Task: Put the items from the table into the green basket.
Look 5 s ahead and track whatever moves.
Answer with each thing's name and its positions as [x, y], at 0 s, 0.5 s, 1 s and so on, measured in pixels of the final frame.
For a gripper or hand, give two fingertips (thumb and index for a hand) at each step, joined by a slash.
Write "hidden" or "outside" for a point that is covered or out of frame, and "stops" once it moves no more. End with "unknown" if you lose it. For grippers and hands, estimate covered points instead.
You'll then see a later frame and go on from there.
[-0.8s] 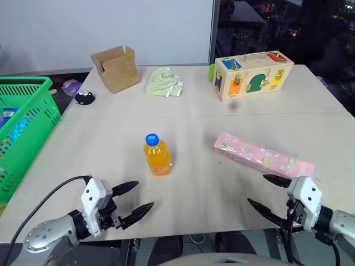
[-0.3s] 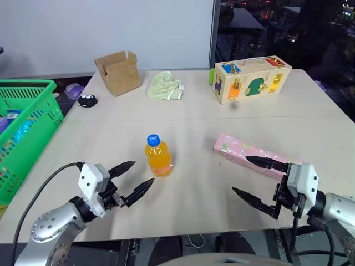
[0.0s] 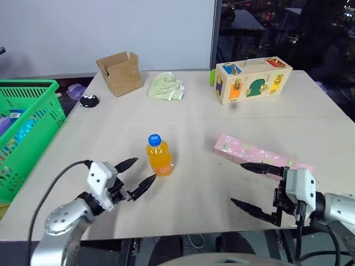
orange drink bottle: [159, 156] [160, 154] [160, 150] [68, 71] [14, 94] [2, 113] [1, 124] hidden hidden hidden hidden
long pink box: [263, 158] [262, 158] [262, 158] [261, 159] [268, 167] [269, 169] [268, 168] [266, 167] [268, 168] [256, 160] [223, 150]
left gripper: [139, 158]/[157, 174] [153, 151]/[168, 162] [154, 147]/[168, 158] [68, 78]/[82, 74] outside outside outside outside [72, 75]/[97, 87] [141, 93]/[154, 110] [202, 119]/[202, 139]
right gripper: [240, 164]/[230, 198] [237, 167]/[228, 204] [231, 159]/[222, 195] [216, 114]/[202, 140] [175, 110]/[161, 137] [155, 102]/[142, 132] [145, 94]/[132, 126] [143, 89]/[128, 122] [168, 99]/[155, 128] [224, 118]/[207, 140] [264, 145]/[242, 162]
human hand: outside outside outside outside [10, 38]/[11, 46] [11, 38]/[11, 46] [8, 38]/[8, 47] [3, 40]/[4, 52] [10, 40]/[9, 52] outside outside

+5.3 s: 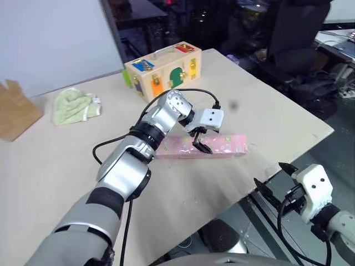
orange drink bottle: hidden hidden hidden hidden hidden hidden hidden hidden [37, 148] [31, 153] [22, 161]
long pink box: [197, 146] [191, 141] [192, 139] [179, 130] [154, 116] [109, 104] [50, 91] hidden hidden [12, 104] [10, 113]
left gripper: [216, 133]/[212, 154] [209, 131]/[207, 150] [203, 130]/[202, 149] [186, 122]/[189, 138] [160, 109]/[170, 119] [113, 98]/[128, 103] [54, 88]/[72, 89] outside outside [18, 47]/[54, 56] [96, 83]/[122, 92]
right gripper: [278, 163]/[254, 178] [276, 158]/[251, 174] [271, 155]/[247, 171] [252, 141]/[230, 159] [223, 120]/[206, 141] [182, 111]/[171, 139] [158, 103]/[148, 134] [155, 90]/[140, 118] [155, 76]/[134, 102] [157, 84]/[141, 114] [215, 104]/[197, 124]
human hand: outside outside outside outside outside [20, 33]/[17, 44] [34, 29]/[32, 40] [41, 27]/[38, 38] [33, 28]/[30, 40] [24, 32]/[21, 43] [12, 41]/[10, 51]

